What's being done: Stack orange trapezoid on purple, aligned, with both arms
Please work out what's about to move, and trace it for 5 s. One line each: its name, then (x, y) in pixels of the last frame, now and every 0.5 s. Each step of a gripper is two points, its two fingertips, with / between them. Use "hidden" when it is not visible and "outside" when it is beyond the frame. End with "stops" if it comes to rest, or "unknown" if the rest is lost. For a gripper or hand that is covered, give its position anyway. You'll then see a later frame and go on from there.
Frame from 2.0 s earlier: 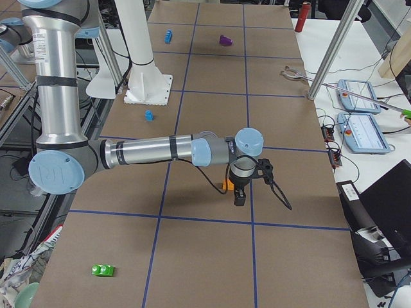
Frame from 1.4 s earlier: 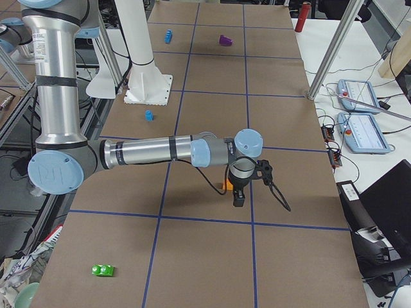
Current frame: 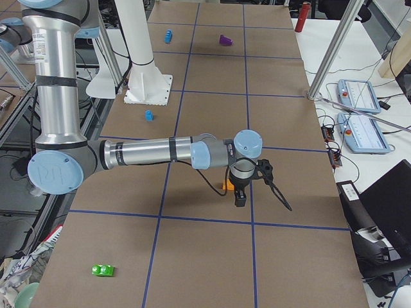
purple trapezoid block: (225, 41) (225, 41) (225, 41) (225, 41) (225, 41) (225, 41) (226, 43) (228, 46) (230, 50) (229, 64) (227, 81)
robot's left gripper: outside/(237, 2) (237, 0)/(236, 6) (234, 18)/(232, 23) (226, 30)/(224, 35) (224, 35)/(221, 41) (224, 37)/(221, 43) (224, 40)/(222, 44) (224, 41)/(223, 44) (229, 46)/(228, 48) (224, 64)/(223, 67) (224, 81)/(224, 84)

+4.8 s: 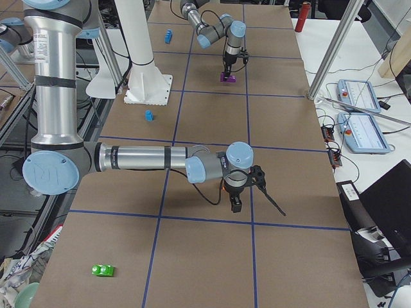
purple trapezoid block: (227, 78) (226, 85) (225, 89) stops
robot's left gripper: (224, 76)/(224, 79) (223, 85)/(223, 88) (222, 89)/(222, 92) (222, 89)/(222, 93) (226, 83)/(225, 91) (232, 75)/(232, 83) stops
robot's right gripper: (229, 189)/(234, 209) (229, 188)/(234, 208) (229, 188)/(234, 208) (228, 188)/(233, 208) (229, 181)/(233, 200) (227, 174)/(229, 191) (227, 174)/(228, 191) (228, 174)/(229, 191) (228, 176)/(229, 191) (228, 177)/(229, 191) (228, 181)/(229, 187)

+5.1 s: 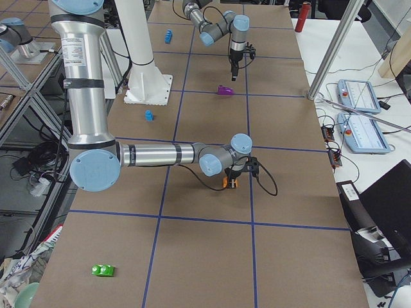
orange trapezoid block: (230, 183) (238, 164) (235, 137) (230, 110) (225, 84) (224, 82) (224, 83) (223, 84) stops
robot's left gripper: (232, 73)/(233, 81) (233, 66)/(234, 73) (233, 53)/(234, 60) (232, 49)/(233, 56) stops
robot's right gripper: (229, 180)/(229, 187) (238, 159)/(238, 165) (236, 116)/(237, 121) (227, 86)/(227, 91) (223, 81)/(223, 85) (222, 83)/(223, 86) (223, 84)/(223, 87) (222, 85)/(222, 88) stops

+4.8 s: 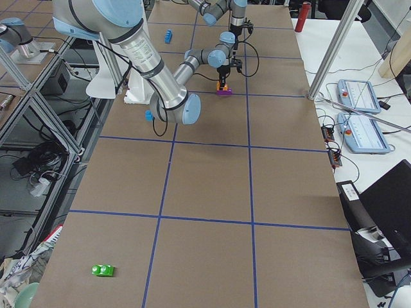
robot's left gripper: (231, 48)/(233, 55) (231, 48)/(233, 55) (231, 48)/(233, 55) (234, 44)/(234, 51) (235, 30)/(234, 36) (237, 14)/(234, 20) (233, 6)/(231, 12) (232, 2)/(230, 8) (233, 0)/(231, 6) stops
robot's right gripper: (220, 87)/(221, 90) (220, 87)/(221, 91) (222, 81)/(223, 90) (227, 83)/(227, 94) (231, 110)/(231, 122) (232, 149)/(234, 165) (222, 178)/(223, 198) (224, 188)/(225, 210) (234, 183)/(235, 204) (232, 184)/(233, 206) (231, 185)/(231, 207)

